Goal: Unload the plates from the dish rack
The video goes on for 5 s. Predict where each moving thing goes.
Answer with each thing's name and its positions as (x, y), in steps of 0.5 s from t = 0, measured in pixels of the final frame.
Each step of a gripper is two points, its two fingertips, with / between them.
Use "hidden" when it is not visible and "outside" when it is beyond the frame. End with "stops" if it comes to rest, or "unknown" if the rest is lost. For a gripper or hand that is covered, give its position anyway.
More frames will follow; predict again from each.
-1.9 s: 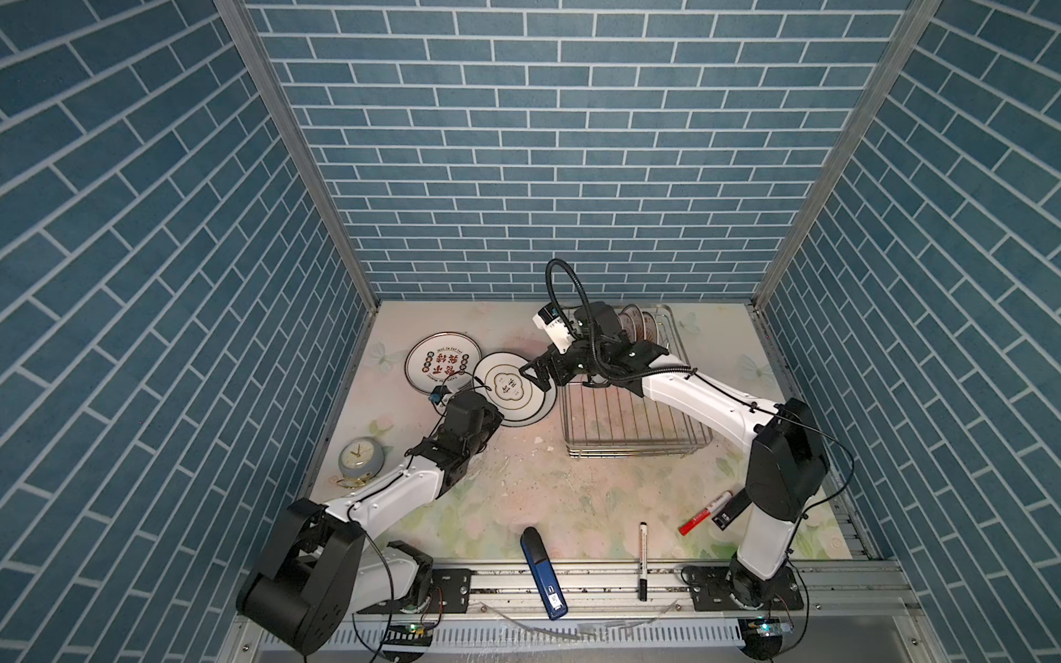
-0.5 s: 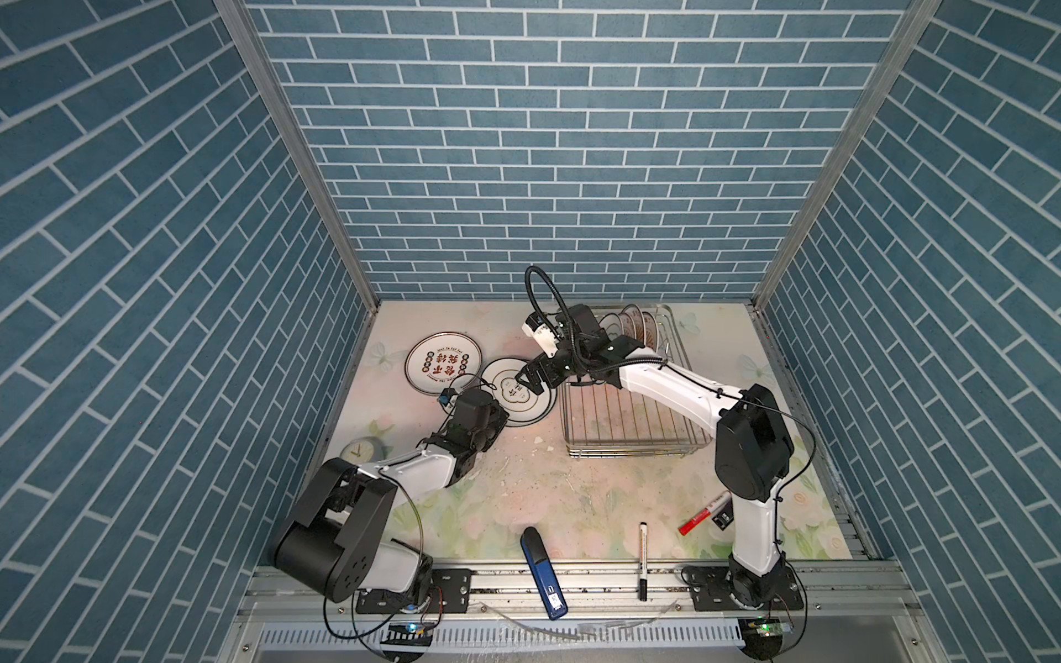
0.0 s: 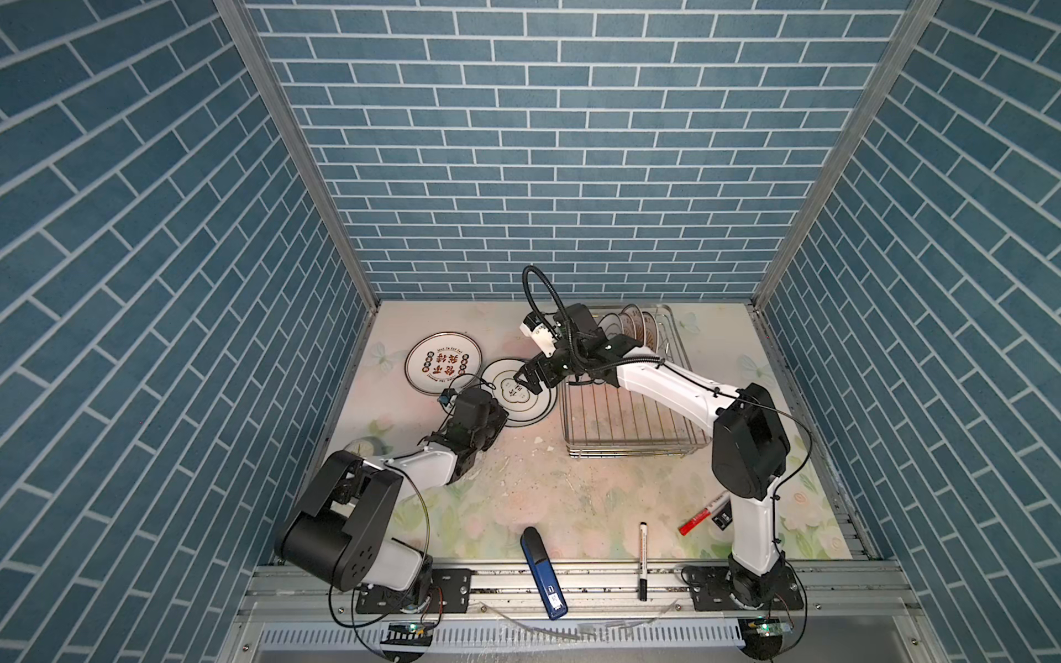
robot's left gripper: (500, 411)/(502, 408) (499, 412)/(502, 407) (498, 417)/(503, 409) (499, 416)/(505, 406) (498, 417)/(505, 406) (497, 417)/(507, 404) (489, 411)/(502, 393) (469, 408)/(494, 378) (492, 381)/(523, 368) (535, 369)/(563, 371) (549, 365)/(576, 370)
robot's right gripper: (515, 379)/(542, 358) (514, 387)/(539, 365) (514, 389)/(539, 367) (515, 386)/(541, 364) (515, 386)/(542, 364) (515, 385)/(542, 362) (518, 385)/(546, 362) (540, 367)/(574, 344) (572, 343)/(611, 330) (597, 334)/(633, 329) (603, 333)/(636, 329)

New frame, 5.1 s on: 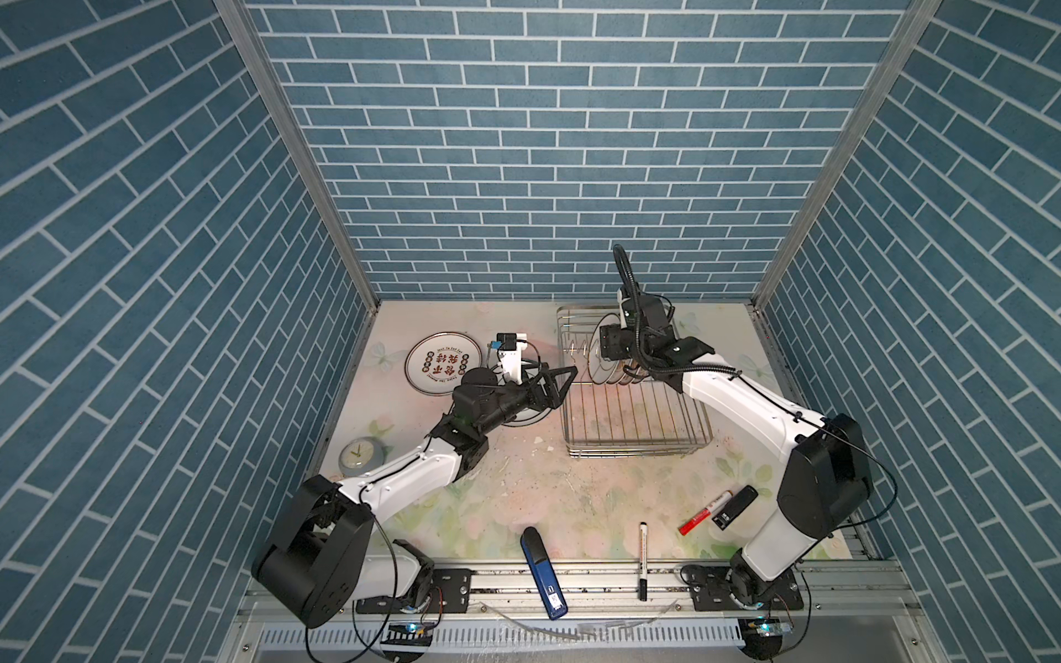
robot's right gripper: (601, 334)/(634, 330) (606, 330)/(624, 327) (610, 333)/(624, 330) (613, 331)/(624, 330) (615, 329)/(623, 328) (616, 328)/(624, 328) (620, 327)/(625, 327) (622, 327)/(625, 327) (619, 323)/(622, 323) (631, 309)/(634, 308) (637, 319)/(640, 318)

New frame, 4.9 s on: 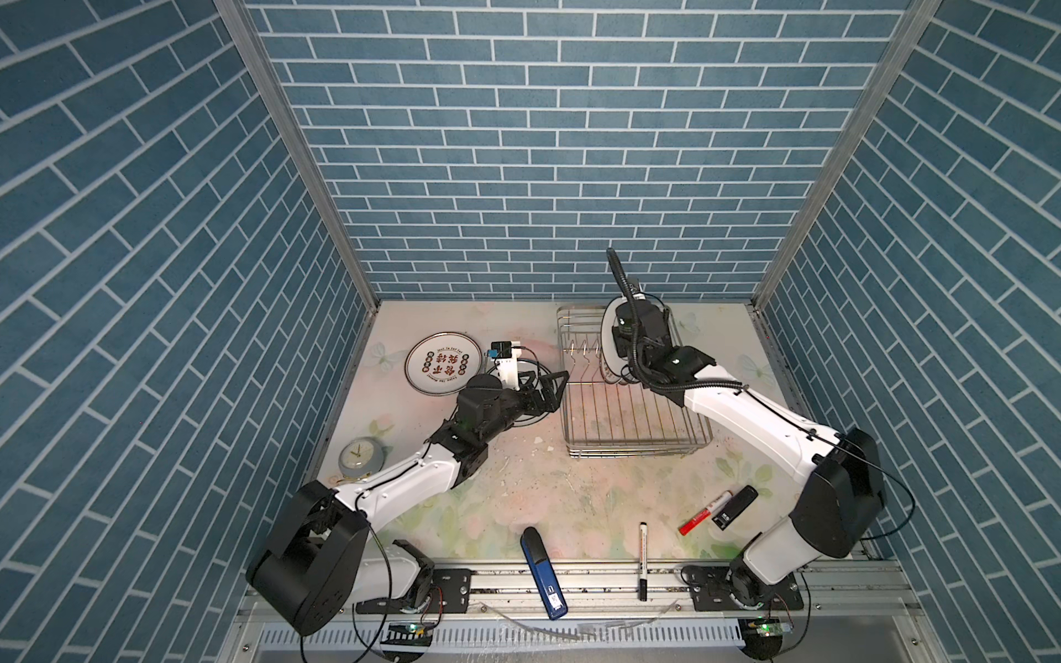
white plate with dark rim: (623, 335) (612, 343) (585, 358) (582, 363) (584, 362) (584, 365) (582, 369) (564, 366) (536, 369) (520, 375) (516, 380)
robot's left gripper: (536, 373)/(568, 374) (543, 369)/(572, 372) (552, 373)/(570, 373) (555, 374)/(562, 374) (557, 374)/(560, 373) (557, 377)/(559, 376) (557, 381)/(558, 380) (538, 378)/(540, 378) (514, 381)/(516, 380) (500, 390)/(502, 388) (492, 400)/(494, 398)
robot's right gripper: (637, 317)/(640, 316) (640, 325)/(643, 325) (620, 337)/(622, 336) (617, 339)/(619, 338) (618, 337)/(620, 336) (600, 345)/(623, 337) (596, 347)/(628, 334) (568, 379)/(596, 351) (547, 393)/(573, 361) (530, 384)/(560, 356) (523, 380)/(554, 353)

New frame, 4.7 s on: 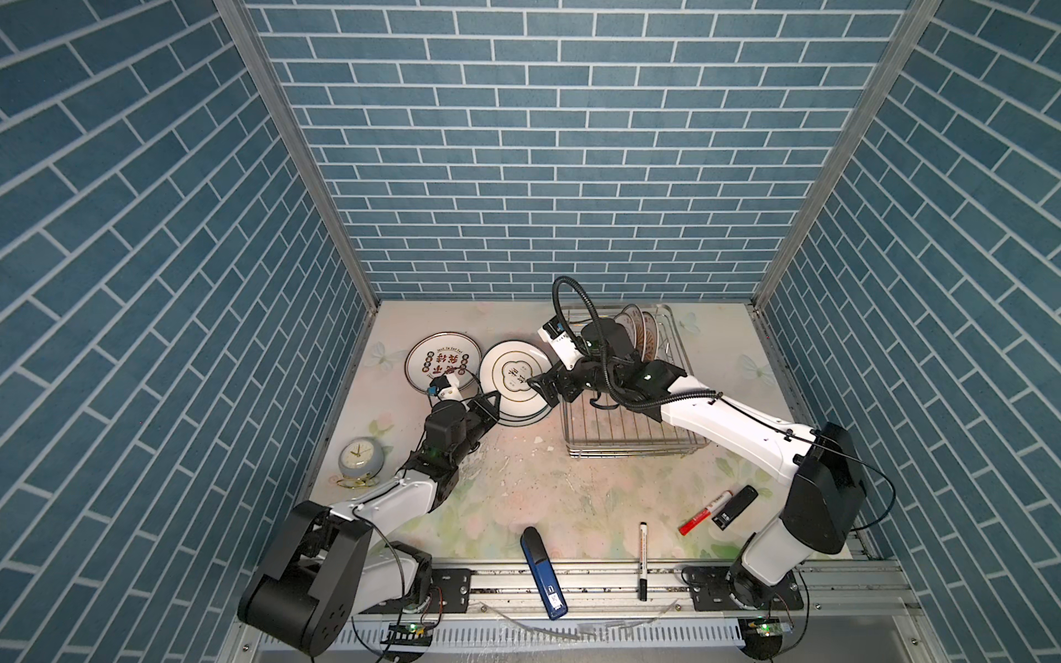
robot's right gripper: (528, 382)/(558, 354) (519, 382)/(549, 355) (514, 386)/(543, 360) stops

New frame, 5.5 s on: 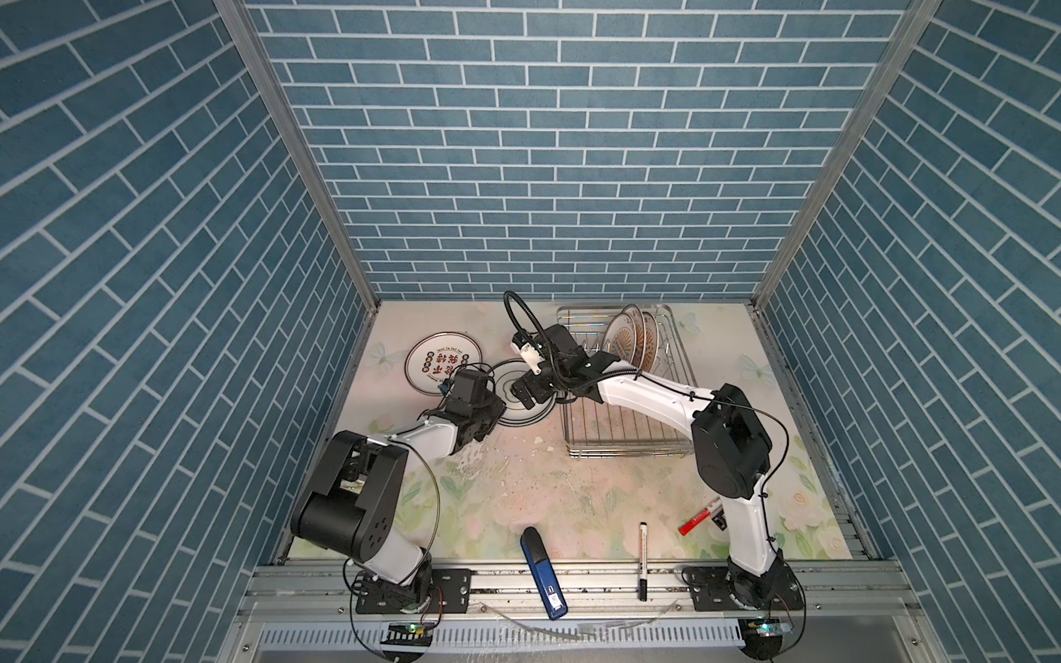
robot's left gripper: (495, 414)/(502, 403) (491, 416)/(499, 404) (479, 403)/(494, 384) (476, 393)/(503, 370) (544, 382)/(572, 383) (580, 369)/(607, 379) (594, 370)/(624, 380) (579, 369)/(612, 377) (584, 370)/(616, 379) stops
robot's right gripper: (512, 392)/(540, 368) (513, 393)/(542, 369) (519, 390)/(548, 365) (535, 372)/(569, 347) (587, 351)/(629, 338) (631, 331)/(676, 326) (633, 326)/(661, 323) (633, 321)/(651, 319) stops

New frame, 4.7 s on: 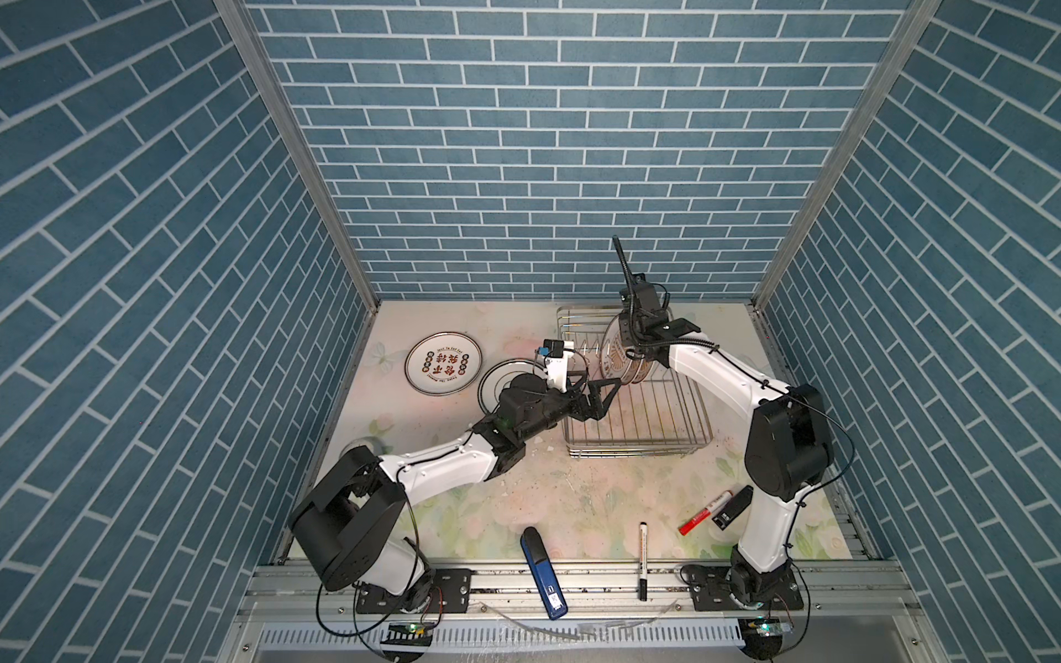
plate with orange sunburst pattern: (625, 343) (625, 343) (625, 343) (625, 338) (650, 320) (665, 320) (660, 332) (645, 350) (620, 372) stops
robot's left gripper: (589, 373)/(620, 382) (588, 374)/(619, 382) (584, 374)/(615, 381) (581, 374)/(612, 381) (578, 374)/(609, 381) (574, 376)/(605, 384) (569, 383)/(600, 392) (565, 387)/(593, 397) (570, 386)/(593, 393) (584, 389)/(588, 390) (585, 384)/(588, 384)
robot's right gripper: (638, 321)/(646, 320) (640, 320)/(645, 319) (642, 321)/(645, 320) (642, 317)/(646, 316) (663, 300)/(667, 299) (687, 298)/(691, 298) (693, 310)/(698, 309) (683, 331)/(687, 330) (658, 348)/(661, 347) stops

